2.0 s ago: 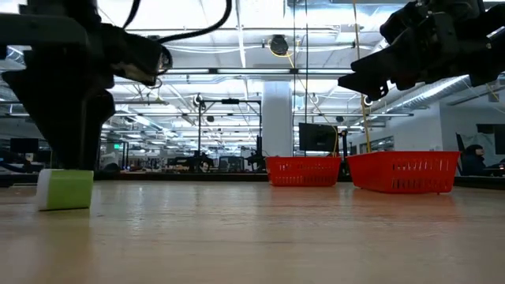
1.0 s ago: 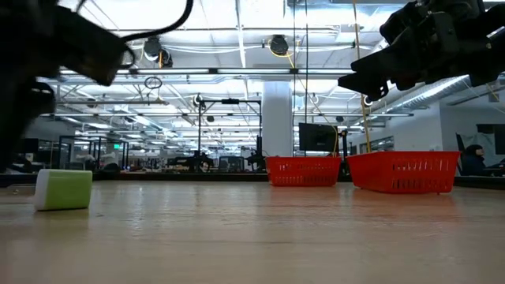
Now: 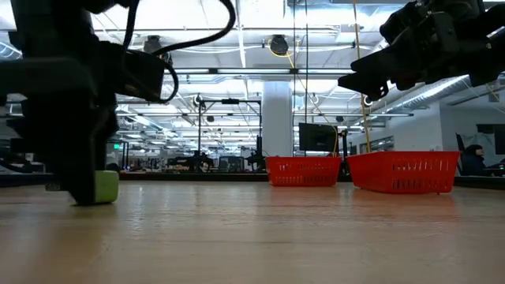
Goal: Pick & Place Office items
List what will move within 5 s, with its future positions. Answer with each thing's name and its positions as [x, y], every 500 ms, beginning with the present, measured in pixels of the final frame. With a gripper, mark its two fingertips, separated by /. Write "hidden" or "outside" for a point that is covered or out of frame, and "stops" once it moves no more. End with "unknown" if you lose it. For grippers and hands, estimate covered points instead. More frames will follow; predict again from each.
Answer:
green and white USB charger: [92, 188] [89, 188] [86, 188] [84, 188] [121, 187] [158, 187] [188, 186] [188, 186] [187, 186] [186, 185] [201, 170]
robot's left gripper: [100, 193]/[90, 201] [182, 183]/[206, 176] [131, 190]/[151, 175] [105, 152]/[112, 99] [7, 192]/outside [158, 168]/[144, 159] [173, 164]/[189, 142] [174, 172]/[201, 157] [177, 197]/[207, 185] [155, 205]/[185, 196] [170, 195]/[180, 192]

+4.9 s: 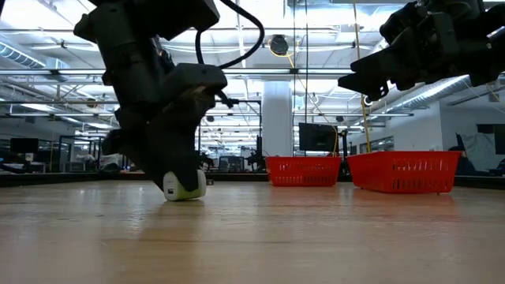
green and white USB charger: [185, 185] [265, 110] [280, 87] [281, 93] [282, 98] [283, 104] [329, 107] [375, 127] [396, 153] [395, 158] hidden
robot's left gripper: [162, 203]/[174, 200] [265, 118]/[270, 114] [282, 98]/[286, 79] [281, 93]/[284, 73] [273, 92]/[276, 71] [271, 84]/[269, 47] [285, 74]/[279, 40] [273, 98]/[275, 70] [268, 110]/[275, 86] [267, 111]/[275, 88] [266, 102]/[272, 76]
robot's right gripper: [350, 66]/[338, 81] [337, 86]/[327, 95] [310, 92]/[297, 84] [286, 90]/[272, 76] [280, 82]/[272, 73] [286, 105]/[277, 97] [316, 103]/[312, 101] [397, 128]/[392, 129] [400, 155]/[392, 155] [399, 155]/[387, 156] [401, 147]/[385, 149]

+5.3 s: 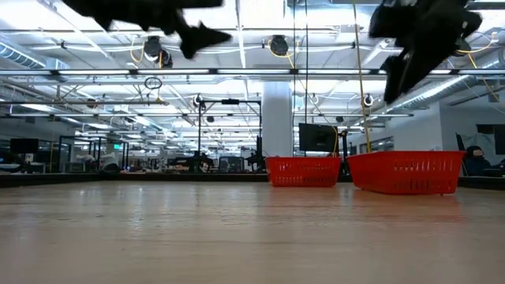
robot's left gripper: [233, 39]/[224, 6] [173, 51]/[163, 22] [146, 60]/[132, 32] [139, 63]/[124, 37] stops
robot's right gripper: [402, 93]/[388, 104] [400, 23]/[391, 43] [417, 11]/[406, 33] [425, 1]/[412, 25] [404, 24]/[393, 44] [393, 52]/[384, 70] [392, 76]/[383, 88] stops

